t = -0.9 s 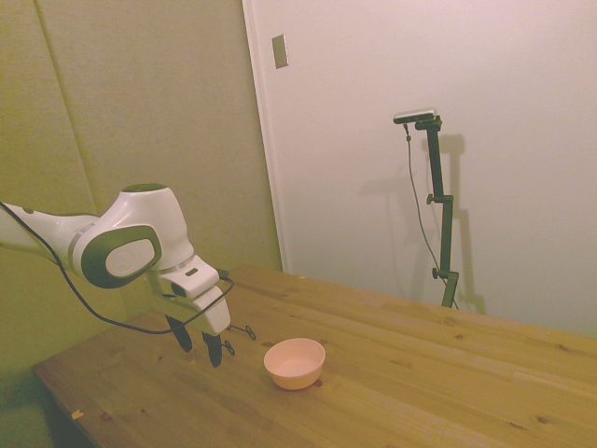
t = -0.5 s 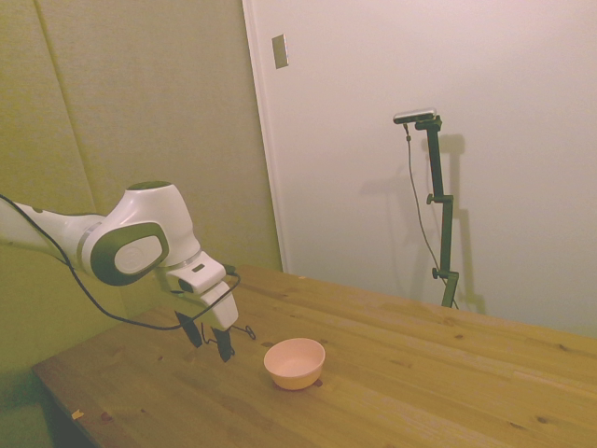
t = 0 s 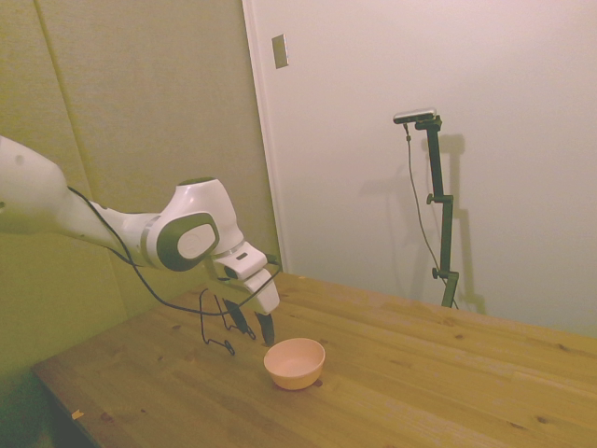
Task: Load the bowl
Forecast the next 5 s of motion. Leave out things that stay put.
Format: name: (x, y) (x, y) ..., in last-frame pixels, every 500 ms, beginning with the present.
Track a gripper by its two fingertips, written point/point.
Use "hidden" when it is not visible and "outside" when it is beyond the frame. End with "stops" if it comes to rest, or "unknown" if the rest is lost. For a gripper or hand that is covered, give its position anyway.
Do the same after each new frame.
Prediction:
pink bowl: (295, 364) (295, 364) (295, 364) (295, 364) (297, 361) (269, 332) (235, 304) (225, 299) (221, 302) (221, 308) (222, 314)
gripper: (269, 339)/(247, 327) (285, 352)/(264, 340) (291, 362)/(272, 350) (288, 362)/(278, 355) (285, 352)/(284, 351) (256, 317)/(256, 317) (223, 287)/(223, 287) (211, 279)/(211, 279) (208, 282)/(208, 282) (208, 289)/(208, 289) (210, 293)/(210, 293)

